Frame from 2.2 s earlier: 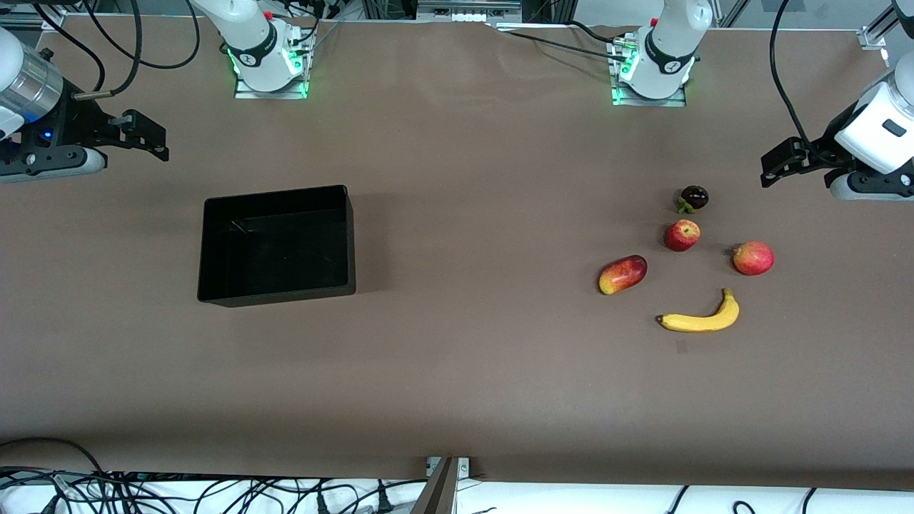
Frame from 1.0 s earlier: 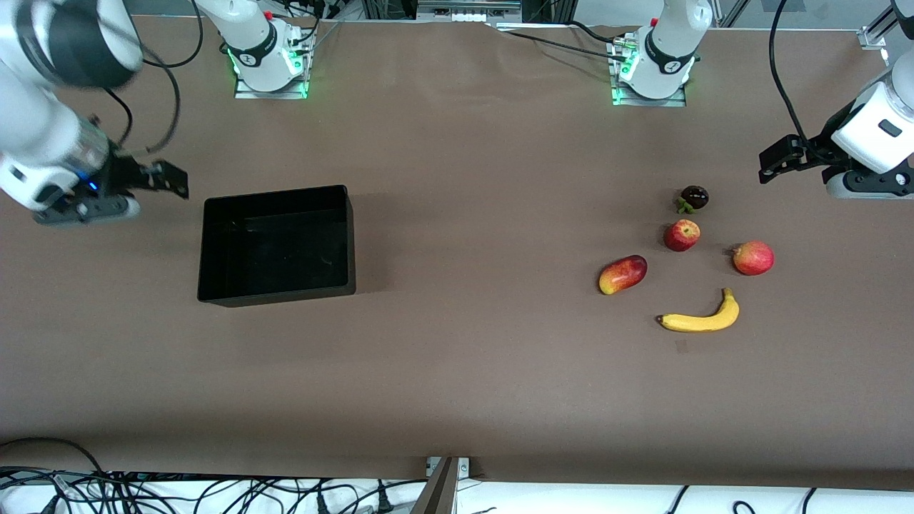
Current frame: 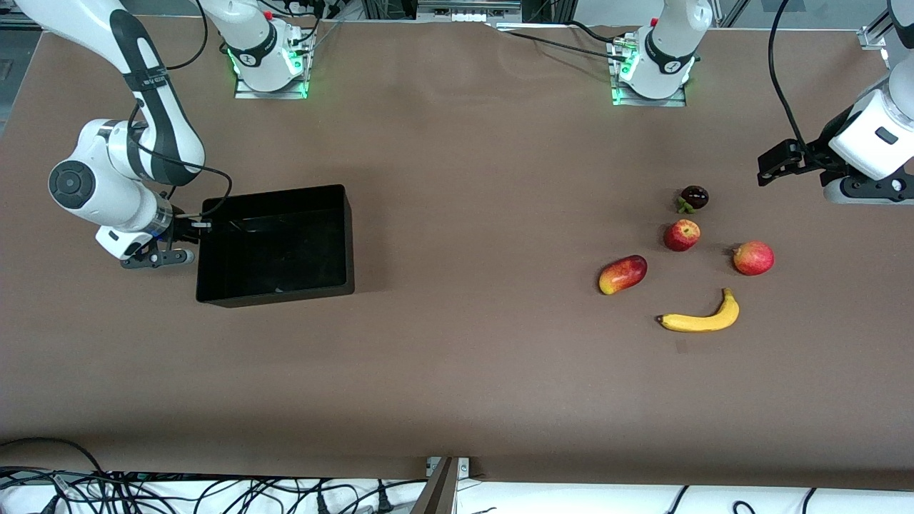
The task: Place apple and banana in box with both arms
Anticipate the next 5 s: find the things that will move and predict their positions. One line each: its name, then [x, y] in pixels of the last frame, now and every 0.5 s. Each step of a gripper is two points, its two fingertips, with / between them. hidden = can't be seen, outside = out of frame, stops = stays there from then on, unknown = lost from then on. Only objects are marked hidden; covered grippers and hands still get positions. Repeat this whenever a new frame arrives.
black box: [276, 246] [280, 256] [363, 261] [500, 246] [510, 247] stops
red apple: [683, 234] [683, 234] [683, 234] [683, 234] [683, 234] [679, 234] [675, 234] hidden hidden hidden [538, 228]
robot's left gripper: [761, 181]/[818, 181] [761, 180]/[818, 180] [738, 161]/[791, 163] [710, 220]/[751, 220] [681, 233]/[719, 235] [668, 236]/[699, 238] [673, 234]/[702, 238] [580, 230]/[612, 235] [526, 231]/[553, 235] [520, 230]/[556, 234] [594, 234]/[640, 235]
robot's right gripper: [195, 239]/[211, 237] [212, 244]/[215, 244] [291, 242]/[293, 242] [426, 226]/[428, 226] [436, 232]/[438, 232] [427, 239]/[442, 237] [254, 247]/[301, 242] [143, 184]/[196, 179] [136, 184]/[189, 179] [130, 190]/[185, 185] [129, 193]/[184, 189]

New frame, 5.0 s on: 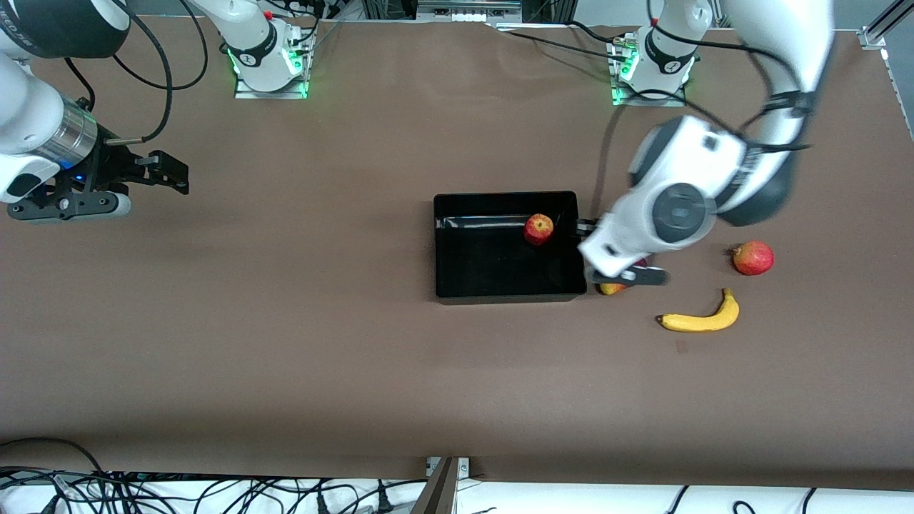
yellow banana: [703, 316] [703, 316] [703, 316] [704, 316] [706, 317] [663, 301] [566, 265] [499, 243] [493, 246] stops
robot's left gripper: [585, 232]/[630, 233] [671, 271]/[710, 293] [701, 302]/[724, 337] [698, 310]/[711, 335] [705, 316]/[711, 329] [689, 290]/[699, 303] [572, 256]/[587, 260] [507, 244]/[521, 245] [494, 246]/[507, 247] [486, 251]/[513, 252] [592, 259]/[640, 254]

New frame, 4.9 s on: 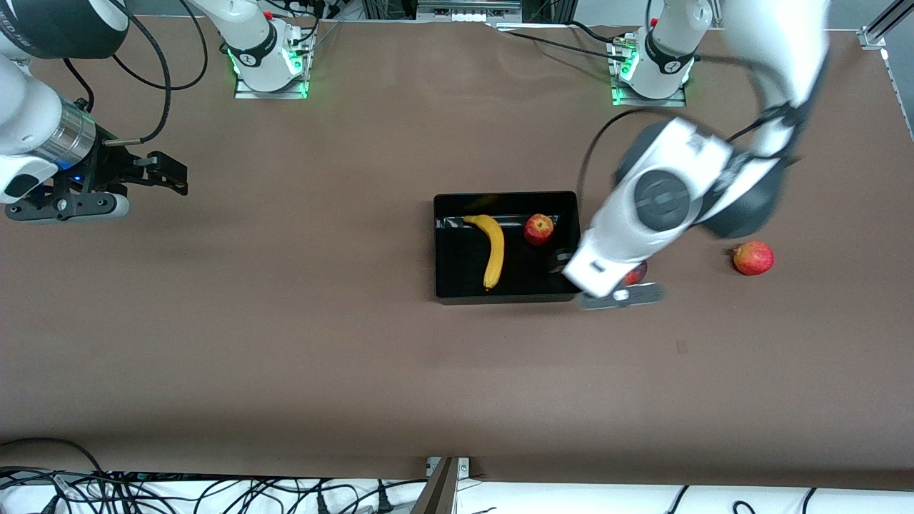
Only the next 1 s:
robot's left gripper: [562, 267]/[608, 262] [680, 232]/[735, 235] [765, 183]/[824, 187]

